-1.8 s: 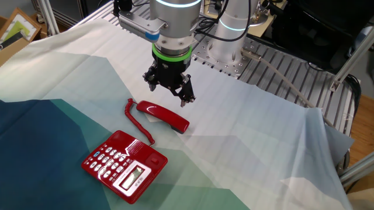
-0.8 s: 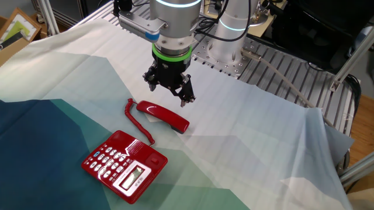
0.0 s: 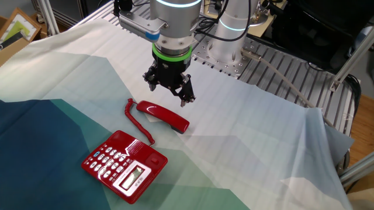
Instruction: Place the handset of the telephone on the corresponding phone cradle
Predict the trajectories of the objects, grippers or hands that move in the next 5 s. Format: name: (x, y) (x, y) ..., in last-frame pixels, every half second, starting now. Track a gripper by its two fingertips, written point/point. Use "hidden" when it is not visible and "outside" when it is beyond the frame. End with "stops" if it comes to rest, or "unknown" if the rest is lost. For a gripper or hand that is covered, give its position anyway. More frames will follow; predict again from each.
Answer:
gripper: (183, 110)/(155, 94) (182, 110)/(156, 95) (174, 109)/(163, 101) (168, 105)/(168, 105) stops

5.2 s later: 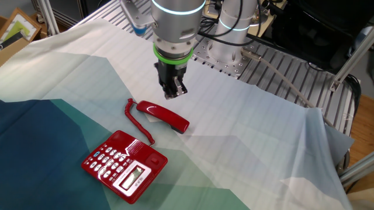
gripper: (169, 102)/(169, 102) (168, 99)/(168, 99) (164, 101)/(164, 101) (162, 109)/(162, 109) (163, 107)/(163, 107) (163, 107)/(163, 107) (163, 107)/(163, 107) (164, 106)/(164, 106) (163, 107)/(163, 107) (164, 99)/(164, 99) (164, 91)/(164, 91)

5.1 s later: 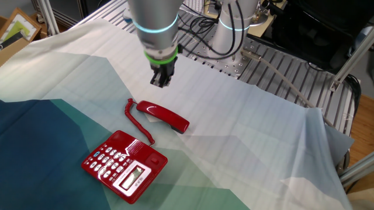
gripper: (166, 89)/(166, 89) (166, 91)/(166, 91) (165, 97)/(165, 97) (163, 100)/(163, 100) (162, 101)/(162, 101) (162, 103)/(162, 103) (162, 105)/(162, 105) (162, 105)/(162, 105) (160, 110)/(164, 104) (159, 111)/(164, 104) (157, 116)/(163, 107)

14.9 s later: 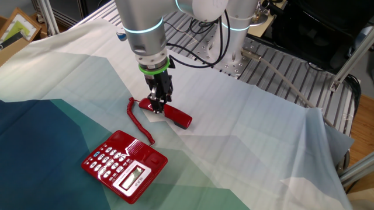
red telephone handset: (167, 112) (167, 112) (167, 112) (167, 112) (167, 112) (167, 112) (167, 112) (167, 112) (168, 109) (168, 106) (168, 102)
gripper: (159, 121)/(165, 110) (159, 123)/(164, 112) (159, 123)/(165, 111) (159, 123)/(165, 112) (160, 124)/(166, 112) (161, 123)/(166, 113) (161, 122)/(165, 114) (161, 122)/(166, 114) (162, 121)/(166, 112) (162, 119)/(166, 110) (163, 114)/(167, 105)

